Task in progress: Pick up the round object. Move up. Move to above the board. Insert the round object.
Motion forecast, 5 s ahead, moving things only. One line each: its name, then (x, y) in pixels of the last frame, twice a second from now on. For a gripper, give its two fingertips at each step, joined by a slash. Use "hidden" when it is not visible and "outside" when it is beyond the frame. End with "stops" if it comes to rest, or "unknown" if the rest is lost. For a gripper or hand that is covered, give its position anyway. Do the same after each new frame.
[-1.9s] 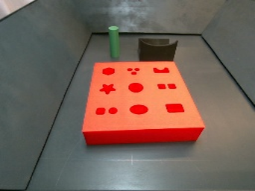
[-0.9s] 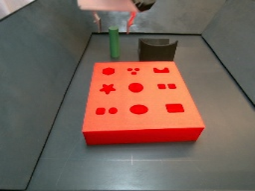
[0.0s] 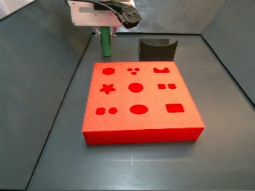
green cylinder: (106, 41) (105, 41) (104, 33) (102, 21) hidden hidden hidden hidden hidden hidden hidden
gripper: (112, 45)/(102, 45) (111, 45)/(101, 45) (111, 39)/(101, 39) (110, 25)/(99, 25) (106, 7)/(94, 8) outside outside outside outside outside outside

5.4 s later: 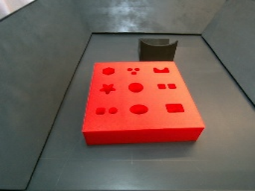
green cylinder: hidden hidden (137, 17) (137, 30) (135, 44) (133, 56) (135, 62) (135, 67) (134, 68) (133, 73) (131, 78)
gripper: outside outside (149, 27)/(129, 27) (147, 38)/(129, 39) (144, 53)/(127, 54) (143, 62)/(126, 63) (145, 70)/(129, 71) (145, 73)/(129, 74) (143, 73)/(127, 74) (141, 77)/(126, 78) (140, 82)/(125, 84)

